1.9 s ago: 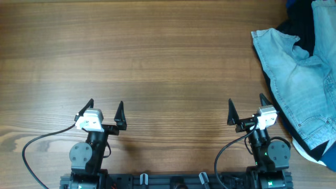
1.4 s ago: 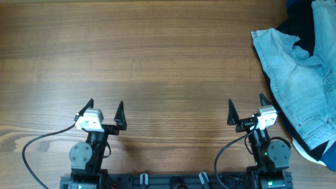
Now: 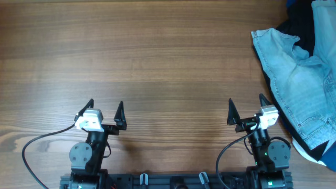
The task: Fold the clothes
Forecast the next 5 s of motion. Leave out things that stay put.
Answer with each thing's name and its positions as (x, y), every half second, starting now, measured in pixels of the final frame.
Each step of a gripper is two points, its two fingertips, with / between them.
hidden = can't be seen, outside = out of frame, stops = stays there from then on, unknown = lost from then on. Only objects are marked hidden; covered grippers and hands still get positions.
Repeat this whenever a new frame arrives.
light blue denim shorts: (307, 79) (307, 79) (307, 79) (307, 79) (307, 79) (307, 79) (307, 79) (299, 74) (256, 74) (246, 75) (244, 76)
robot's left gripper: (94, 100)/(121, 102) (91, 101)/(118, 101) (95, 92)/(122, 89) (96, 93)/(123, 90) (96, 93)/(123, 90) (96, 93)/(123, 90) (96, 93)/(123, 90) (96, 93)/(123, 90) (96, 93)/(123, 90) (97, 82)/(124, 80) (154, 79)/(154, 79)
robot's right gripper: (231, 100)/(259, 94) (235, 96)/(263, 95) (239, 66)/(268, 66) (267, 79)/(288, 83) (270, 76)/(282, 78) (268, 77)/(281, 80) (274, 80)/(274, 80) (261, 62)/(261, 62) (192, 68)/(192, 68) (177, 91)/(201, 83) (197, 85)/(225, 79)

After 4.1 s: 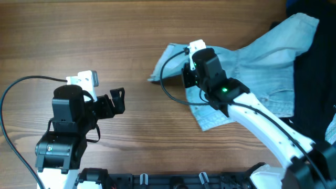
light blue denim shorts: (248, 75) (245, 75) (244, 76) (244, 76) (220, 70) (183, 62) (180, 66) (177, 71) (159, 75) (133, 80) (117, 83)
robot's left gripper: (96, 93)/(123, 90) (101, 76)/(127, 74) (154, 86)/(155, 86) (144, 85)/(156, 79) (149, 66)/(149, 66) (100, 24)/(115, 7) (138, 107)/(157, 97) (155, 111)/(155, 111) (61, 100)/(65, 79) (112, 140)/(128, 126) (110, 142)/(125, 128)
robot's right gripper: (185, 64)/(185, 64) (179, 83)/(204, 74) (197, 85)/(225, 80) (197, 85)/(226, 80) (198, 86)/(226, 82) (198, 87)/(227, 82) (199, 89)/(228, 85) (199, 90)/(228, 86) (199, 90)/(228, 86) (201, 83)/(218, 85) (194, 78)/(206, 85)

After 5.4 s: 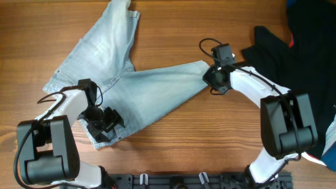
light blue denim shorts: (119, 82) (143, 85) (136, 79) (135, 78) (135, 78) (135, 78) (135, 78) (136, 79) (138, 81) stops
robot's left gripper: (111, 140)/(124, 128) (113, 136)/(125, 124) (73, 107)/(84, 93) (116, 107)/(131, 96) (122, 110)/(139, 103) (123, 117)/(139, 109) (122, 117)/(139, 109) (122, 117)/(139, 109) (121, 124)/(137, 116) (122, 75)/(138, 66) (159, 30)/(173, 34)
robot's right gripper: (212, 83)/(212, 83) (240, 105)/(240, 105) (215, 100)/(219, 101) (227, 92)/(238, 96) (212, 102)/(213, 102) (199, 101)/(205, 99) (217, 83)/(229, 86) (215, 82)/(217, 82) (217, 85)/(224, 86) (212, 80)/(225, 82) (232, 89)/(246, 96)

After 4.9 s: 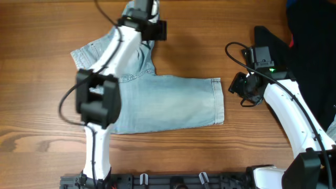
light blue denim shorts: (140, 83) (140, 83) (140, 83) (146, 85) (158, 90) (163, 91) (163, 91) (163, 91) (165, 94) (165, 94) (163, 93)
robot's left gripper: (152, 30)/(168, 30) (155, 23)/(169, 28) (153, 26)/(154, 27) (201, 56)/(201, 56) (214, 74)/(221, 81) (92, 62)/(118, 54) (106, 59)/(124, 50) (111, 69)/(126, 62) (115, 68)/(116, 68) (114, 71)/(114, 71) (85, 81)/(105, 69)
robot's right gripper: (233, 88)/(247, 95) (231, 91)/(245, 98) (231, 91)/(245, 98) (231, 91)/(245, 98) (234, 93)/(248, 99) (234, 89)/(250, 96) (224, 69)/(234, 74) (221, 70)/(221, 71) (233, 86)/(234, 86) (241, 75)/(246, 78) (250, 89)/(256, 92)

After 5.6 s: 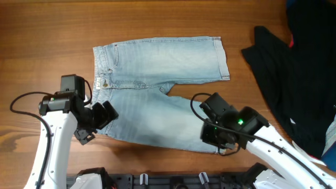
light blue denim shorts: (160, 92) (160, 92) (160, 92) (160, 92) (160, 92) (159, 93) (156, 93) (147, 90) (147, 80) stops
robot's left gripper: (96, 135)/(117, 118) (101, 135)/(120, 115) (101, 133)/(120, 113) (102, 133)/(120, 114) (100, 137)/(112, 118) (100, 136)/(106, 121) (106, 139)/(106, 139) (87, 130)/(88, 129) (82, 97)/(83, 95) (81, 86)/(83, 83) (83, 87)/(84, 87)
robot's right gripper: (204, 138)/(211, 140) (207, 149)/(215, 156) (208, 151)/(212, 162) (214, 149)/(215, 154) (214, 150)/(214, 150) (213, 148)/(213, 148) (213, 144)/(214, 144) (221, 109)/(222, 110) (214, 69)/(214, 70) (207, 60)/(207, 61) (201, 56)/(202, 56)

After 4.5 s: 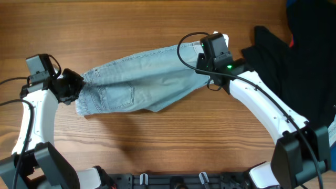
light blue denim shorts: (146, 79) (145, 79) (145, 78) (147, 81) (151, 89) (154, 93) (155, 93) stops
robot's left gripper: (81, 86)/(83, 83) (83, 87)/(84, 87) (71, 82)/(83, 62) (104, 101)/(122, 85) (105, 108)/(124, 93) (102, 108)/(122, 94) (103, 101)/(122, 86) (103, 101)/(122, 86) (103, 101)/(122, 86) (95, 77)/(115, 63) (89, 91)/(107, 78)
robot's right gripper: (207, 60)/(207, 61) (201, 56)/(202, 56) (203, 43)/(227, 49) (202, 72)/(221, 75) (214, 94)/(215, 94) (219, 106)/(222, 107) (209, 70)/(222, 71) (210, 70)/(213, 70) (224, 76)/(225, 76) (218, 78)/(219, 78) (194, 82)/(200, 82)

